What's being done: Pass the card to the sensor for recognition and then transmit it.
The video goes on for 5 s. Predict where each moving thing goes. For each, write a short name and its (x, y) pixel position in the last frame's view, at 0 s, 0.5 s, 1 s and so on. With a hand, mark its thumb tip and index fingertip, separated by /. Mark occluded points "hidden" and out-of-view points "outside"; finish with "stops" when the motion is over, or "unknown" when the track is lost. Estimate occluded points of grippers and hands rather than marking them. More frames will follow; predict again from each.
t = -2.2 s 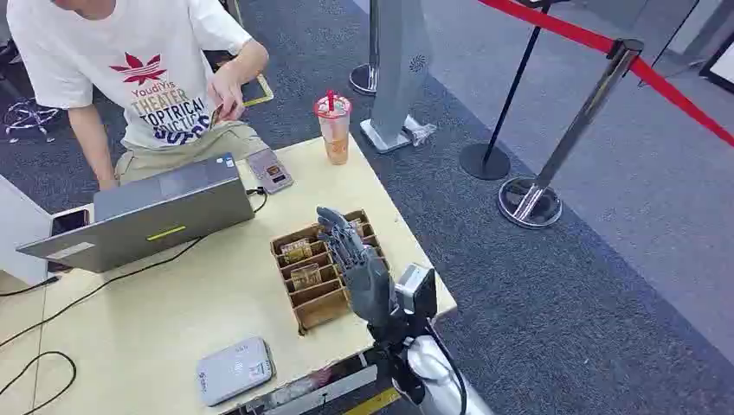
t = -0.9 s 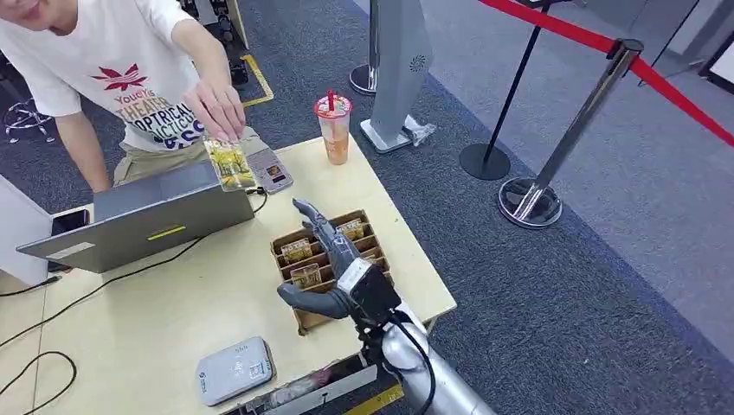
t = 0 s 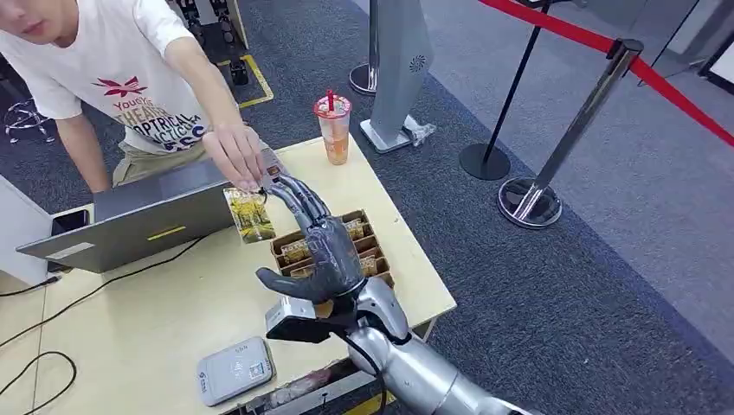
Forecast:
yellow hotel card: (249, 214) (255, 230) (259, 241) (257, 258) (237, 307) (227, 362) (242, 356) (257, 350) (272, 351) (277, 354) (279, 359)
robot hand: (258, 272)/(263, 186) (260, 260)/(256, 213) (261, 252)/(255, 229) (256, 255)/(251, 245) (236, 301)/(232, 284) (222, 355)/(217, 336) (237, 349)/(233, 329) (252, 343)/(250, 323) (268, 344)/(267, 327) (274, 347)/(273, 331) (275, 352)/(274, 336)
human hand on the right: (224, 178)/(248, 191) (224, 195)/(247, 211) (217, 167)/(235, 182) (220, 135)/(234, 150) (256, 131)/(272, 156) (262, 135)/(269, 162) (260, 130)/(269, 148) (255, 141)/(262, 149) (239, 155)/(245, 159) stops

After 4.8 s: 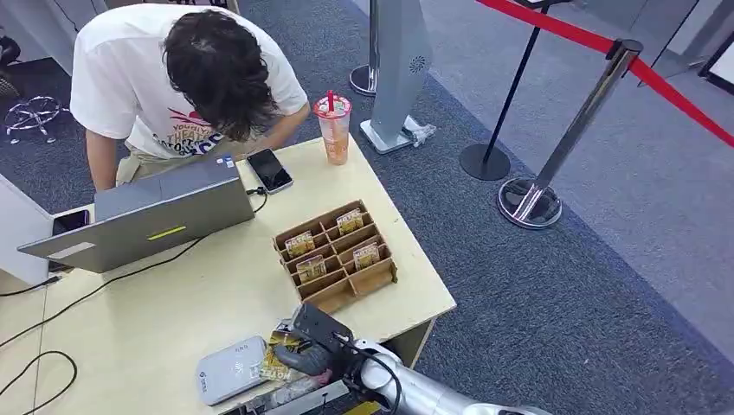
yellow hotel card: (279, 357) (280, 363) (281, 367) (281, 350) (273, 325) (252, 314) (240, 329) (240, 334) (241, 333) (236, 308) (227, 285)
yellow hotel card: (366, 258) (366, 258) (366, 258) (366, 258) (363, 258) (357, 265) (353, 282) stops
wooden card organizer: (335, 260) (335, 260) (335, 260) (335, 260) (333, 259) (327, 262) (326, 272) stops
robot hand: (275, 349)/(274, 332) (275, 358)/(273, 342) (276, 361)/(275, 344) (277, 344)/(276, 326) (270, 318)/(271, 300) (248, 307)/(251, 289) (236, 322)/(239, 302) (236, 328)/(239, 307) (235, 326)/(239, 305) (231, 300)/(236, 279) (223, 275)/(229, 254)
human hand on the right: (235, 157)/(242, 160) outside outside outside outside outside outside outside (255, 152)/(260, 157) (239, 152)/(246, 160) (218, 140)/(228, 150)

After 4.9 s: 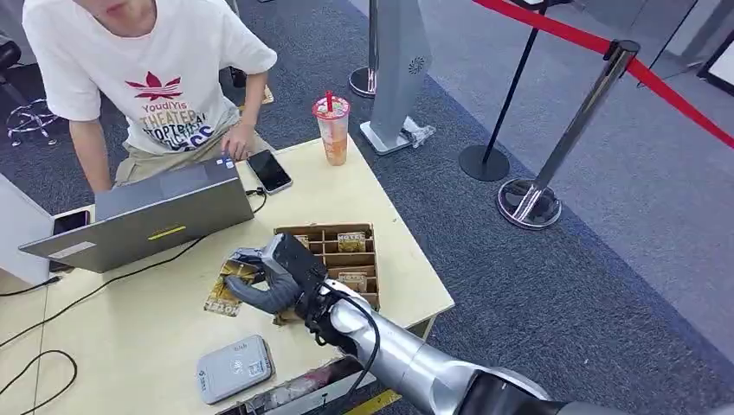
yellow hotel card: (229, 289) (216, 267) (204, 210) (199, 207) (178, 202) (159, 198) hidden hidden hidden hidden hidden
wooden card organizer: (326, 273) (326, 273) (326, 273) (326, 273) (326, 273) (326, 273) (326, 273) (327, 272) (336, 265) (345, 259) (346, 258)
robot hand: (226, 279)/(232, 258) (212, 259)/(217, 236) (202, 202)/(210, 178) (197, 199)/(198, 177) (186, 206)/(181, 173) (180, 221)/(176, 161) (197, 237)/(198, 153) (231, 249)/(225, 167) (266, 251)/(260, 196) (301, 253)/(296, 225) (327, 252)/(322, 229)
human hand on the right: (224, 149)/(233, 159) (197, 104)/(206, 114) (150, 126)/(161, 138) (170, 179)/(174, 194) (161, 189)/(162, 212) (199, 158)/(209, 181) (288, 151)/(309, 166) (300, 200)/(313, 213) (304, 203)/(320, 212) (309, 206)/(327, 210) (268, 183)/(282, 189)

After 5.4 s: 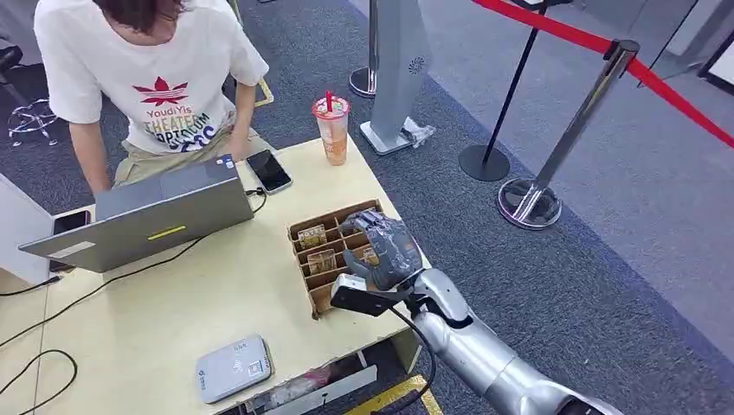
robot hand: (345, 251)/(342, 227) (352, 251)/(347, 230) (360, 258)/(357, 233) (366, 259)/(362, 234) (372, 260)/(367, 235) (377, 261)/(372, 236) (380, 262)/(374, 238) (383, 263)/(376, 239) (385, 263)/(377, 240) (382, 260)/(377, 238) (379, 256)/(376, 235)
human hand on the right: (227, 160)/(235, 167) (251, 152)/(258, 158) (253, 152)/(260, 157) (258, 149)/(265, 154) (263, 146)/(270, 152) (268, 143)/(275, 149) (263, 145)/(270, 150) (259, 147)/(265, 151) (254, 148)/(261, 152) stops

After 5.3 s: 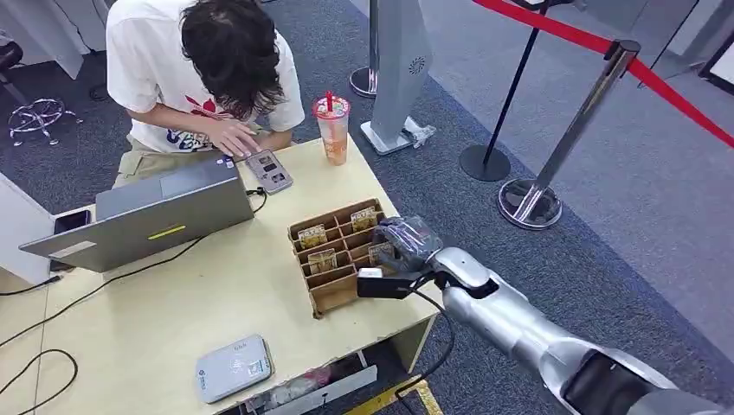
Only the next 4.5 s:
yellow hotel card: (382, 255) (384, 258) (385, 248) (384, 226) (374, 198) (314, 167) (255, 135) (222, 131) (221, 146) (219, 164)
robot hand: (377, 255)/(376, 234) (380, 255)/(378, 237) (375, 245)/(376, 232) (381, 225)/(377, 203) (372, 196)/(368, 178) (318, 167)/(315, 149) (265, 139)/(262, 120) (235, 133)/(232, 114) stops
human hand on the left: (255, 133)/(262, 150) (253, 135)/(257, 155) (257, 136)/(260, 156) (260, 134)/(264, 154) (268, 134)/(273, 157) (262, 138)/(263, 162) (256, 141)/(253, 166) (197, 109)/(215, 136) (180, 109)/(221, 135) (197, 133)/(222, 149)

